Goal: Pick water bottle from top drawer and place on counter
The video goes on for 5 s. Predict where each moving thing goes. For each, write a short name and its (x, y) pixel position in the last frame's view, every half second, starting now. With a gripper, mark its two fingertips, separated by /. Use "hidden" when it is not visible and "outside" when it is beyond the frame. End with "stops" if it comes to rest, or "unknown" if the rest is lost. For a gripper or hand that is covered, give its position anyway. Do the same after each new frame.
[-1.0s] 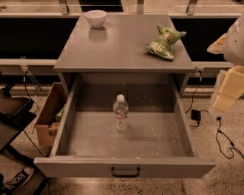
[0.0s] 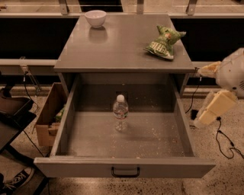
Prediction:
clear plastic water bottle: (121, 113) (121, 113) (121, 113) (121, 113) (121, 113) (121, 113) (121, 113) (115, 113) (112, 110) (106, 87) (97, 50)
white gripper with yellow fingers: (196, 124)/(198, 71) (173, 121)/(182, 79) (157, 115)/(168, 79) (150, 120)/(161, 83) (135, 125)/(148, 91) (127, 122)/(140, 94) (117, 115)/(127, 93) (110, 113)/(117, 98) (106, 110)/(112, 97) (99, 88)/(105, 74) (88, 48)/(95, 34)

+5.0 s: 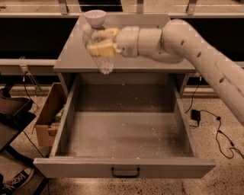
clear plastic water bottle: (97, 50) (96, 21) (100, 10) (104, 19) (109, 30) stops
white gripper with yellow fingers: (88, 48)/(95, 34) (85, 15)/(93, 9) (89, 3)/(97, 0) (96, 13)/(104, 7) (102, 22)/(111, 17) (103, 24)/(112, 18) (103, 24)/(113, 19) (102, 25)/(117, 18) (98, 30)/(128, 18) (100, 28)/(128, 16) (126, 13)/(152, 7)

